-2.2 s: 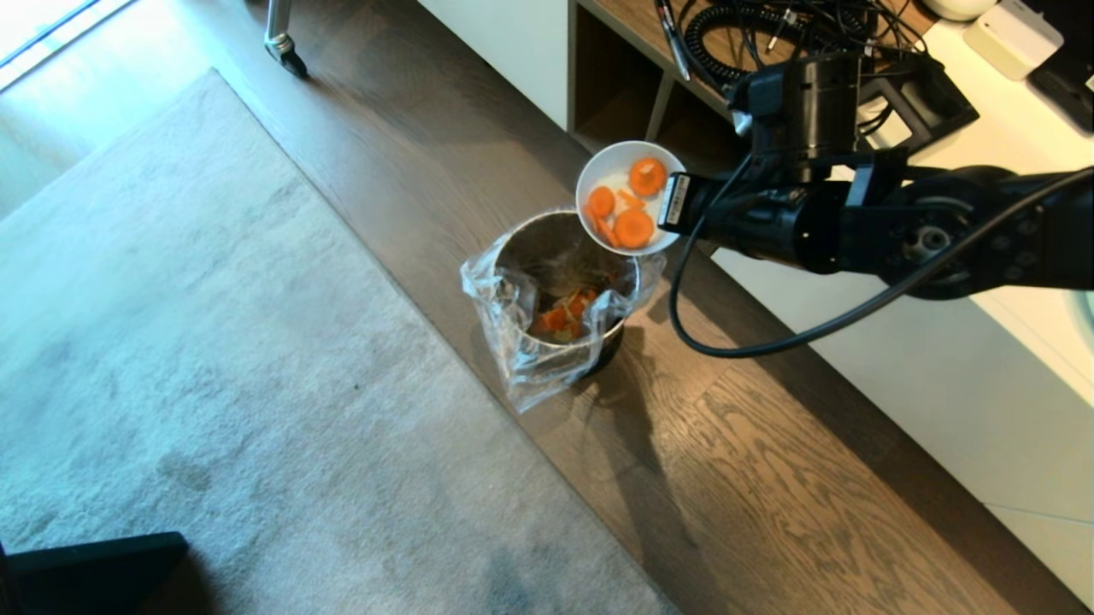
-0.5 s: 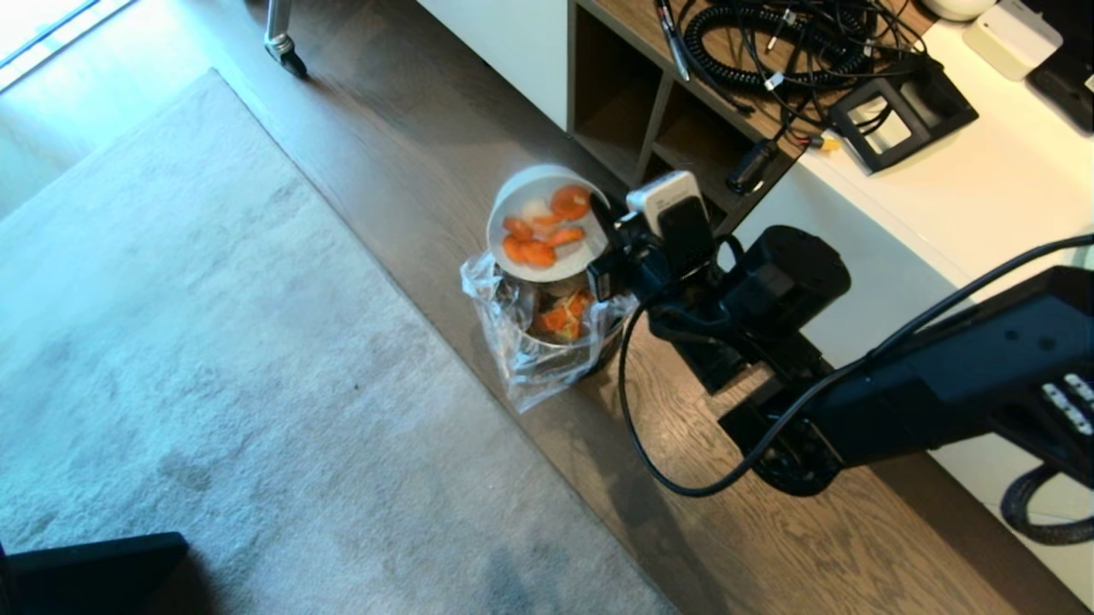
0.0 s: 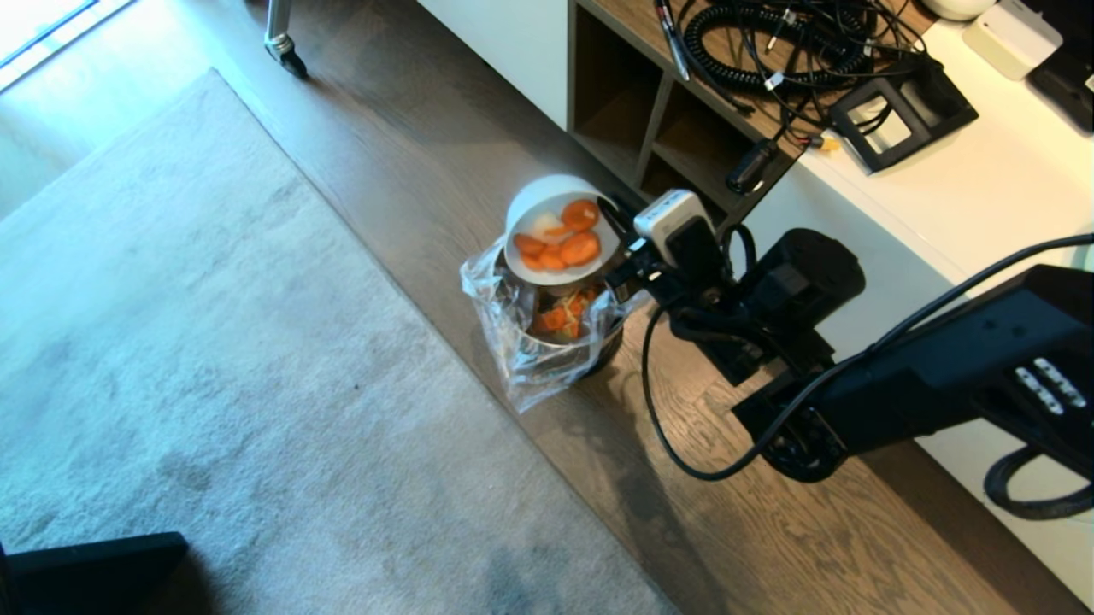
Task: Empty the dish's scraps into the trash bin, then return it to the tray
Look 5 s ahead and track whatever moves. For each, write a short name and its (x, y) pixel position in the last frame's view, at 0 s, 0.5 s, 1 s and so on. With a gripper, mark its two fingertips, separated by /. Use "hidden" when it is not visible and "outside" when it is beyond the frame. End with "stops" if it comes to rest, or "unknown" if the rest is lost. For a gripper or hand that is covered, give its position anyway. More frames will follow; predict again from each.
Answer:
white bowl: (561, 229) (570, 218) (565, 198) (556, 174) (538, 149) (538, 119) (537, 92) (551, 86) (614, 131) (712, 234) (834, 360)
orange carrot scraps: (559, 241) (570, 227) (567, 208) (561, 187) (547, 166) (554, 243) (561, 309) stops
robot's right gripper: (599, 200)/(602, 198) (607, 181)/(609, 179) (595, 170)/(597, 168) (592, 131)/(594, 129) (569, 113)/(572, 110) (572, 80)/(574, 77) (576, 56)/(578, 53) (587, 44)/(589, 41) (659, 89)/(662, 87) (738, 211)/(740, 210) (870, 301)/(873, 301)

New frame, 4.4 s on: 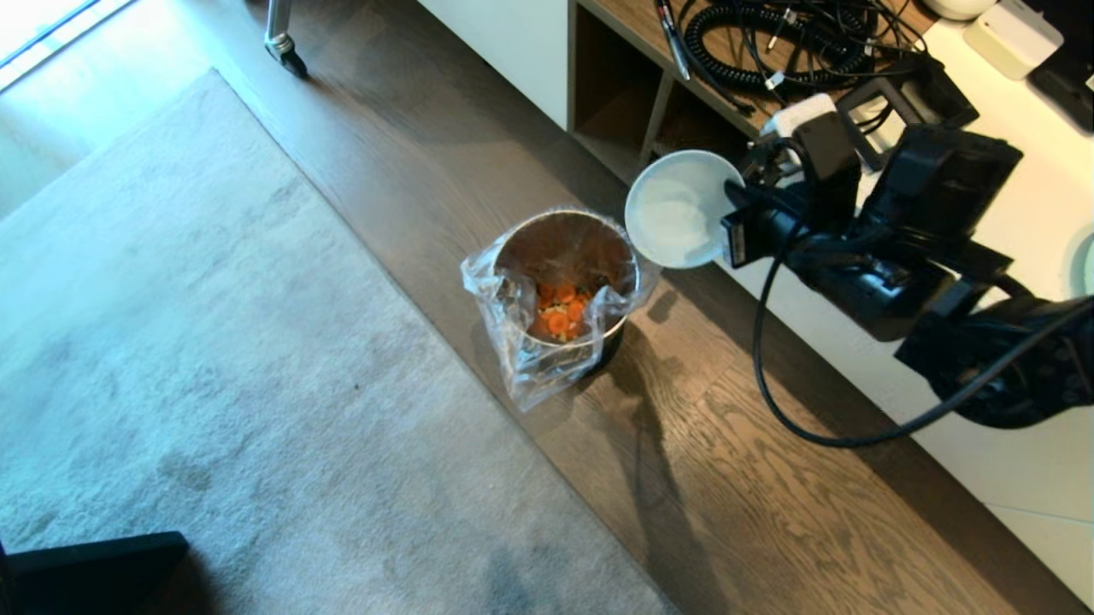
white bowl: (687, 208) (810, 335) (923, 448) (974, 480) (1024, 513) (1030, 573) (1030, 613) (1045, 613) stops
orange carrot scraps: (561, 309) (561, 309) (561, 309) (561, 309) (561, 309) (561, 309) (561, 309) (561, 309) (561, 309) (560, 316) (560, 331)
robot's right gripper: (728, 183)/(730, 182) (833, 277)/(836, 277) (982, 454)/(985, 454) (1065, 521)/(1069, 522) outside (1075, 578)/(1078, 577) outside outside outside stops

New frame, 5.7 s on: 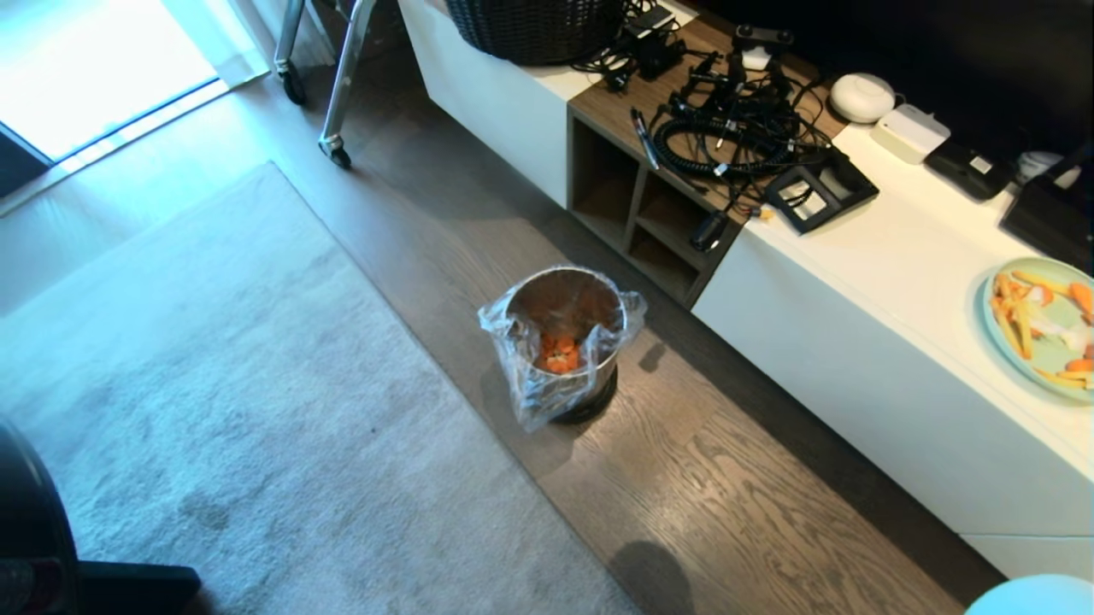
orange carrot scraps: (559, 354) (560, 377) (560, 401) (561, 425) (561, 444) hidden hidden hidden hidden hidden hidden

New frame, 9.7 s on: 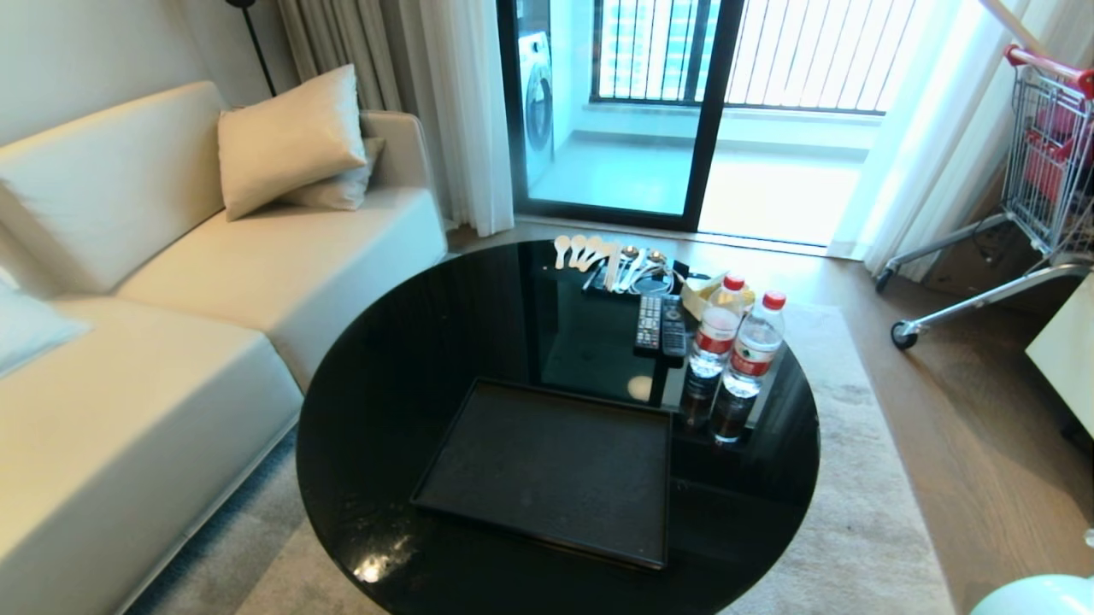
white bowl: (1056, 613) (1064, 613) (952, 548) (782, 461) (619, 438) (582, 454) (578, 470) (588, 464) stops
robot's right gripper: outside outside (1055, 499)/(1058, 497) (796, 426)/(798, 425) (644, 430)/(646, 430) (623, 457)/(625, 457) (616, 469)/(618, 469) (625, 464)/(637, 465) (609, 457)/(654, 463) (609, 413)/(670, 423) (659, 397)/(721, 408)

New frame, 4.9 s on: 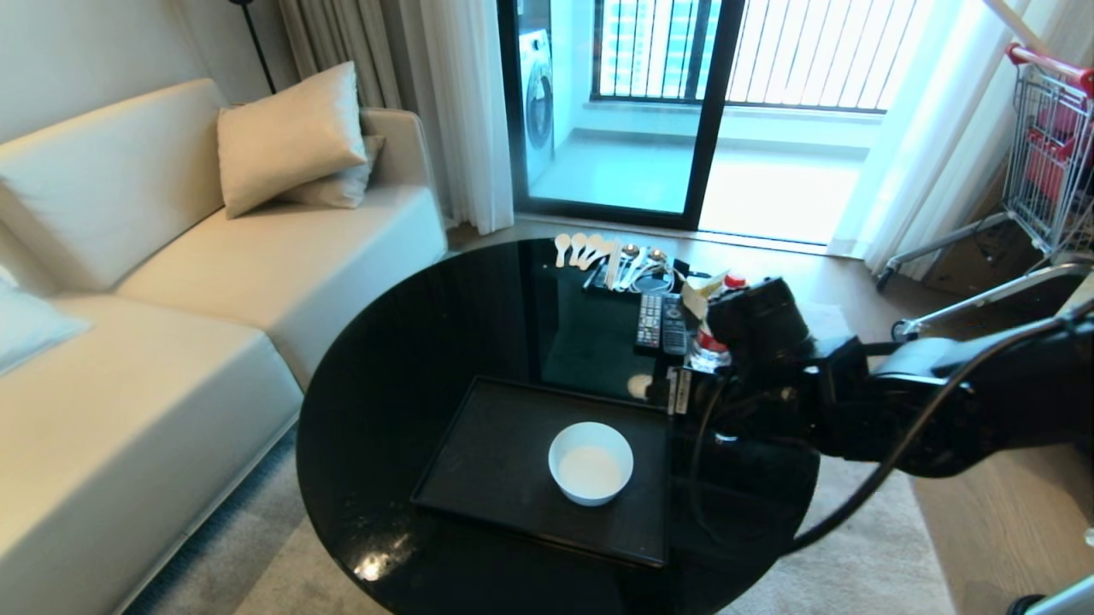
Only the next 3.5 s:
robot's right gripper: (648, 393)/(716, 406) (748, 421)/(752, 421) (921, 416)/(923, 417) outside outside outside outside outside

